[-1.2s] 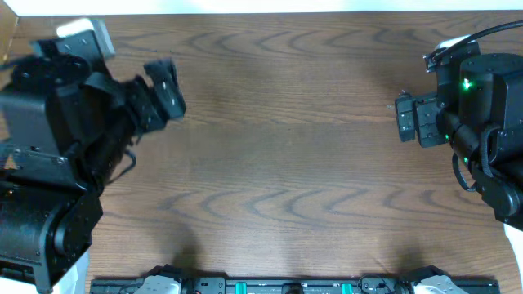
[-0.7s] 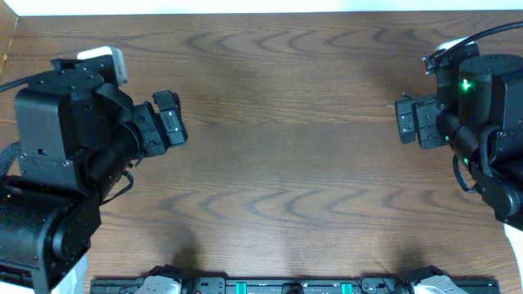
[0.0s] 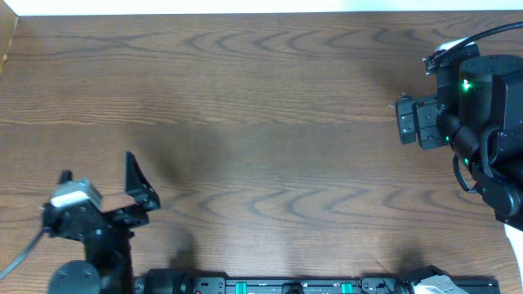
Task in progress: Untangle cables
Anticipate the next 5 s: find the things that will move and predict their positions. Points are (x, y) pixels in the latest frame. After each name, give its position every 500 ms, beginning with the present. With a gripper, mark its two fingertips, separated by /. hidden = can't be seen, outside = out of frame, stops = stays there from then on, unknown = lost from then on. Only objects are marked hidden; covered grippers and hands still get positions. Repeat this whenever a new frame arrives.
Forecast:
robot's left gripper: (70, 169)/(129, 153) (105, 162)/(152, 149) (128, 170)/(170, 158) (132, 173)/(173, 161) stops
robot's right gripper: (401, 102)/(464, 86) (401, 102)/(464, 86) (401, 102)/(464, 86) (401, 102)/(464, 86) (398, 102)/(461, 85) (379, 110)/(433, 98) (403, 157)/(461, 150) (394, 159)/(446, 152) (402, 165)/(452, 162) stops

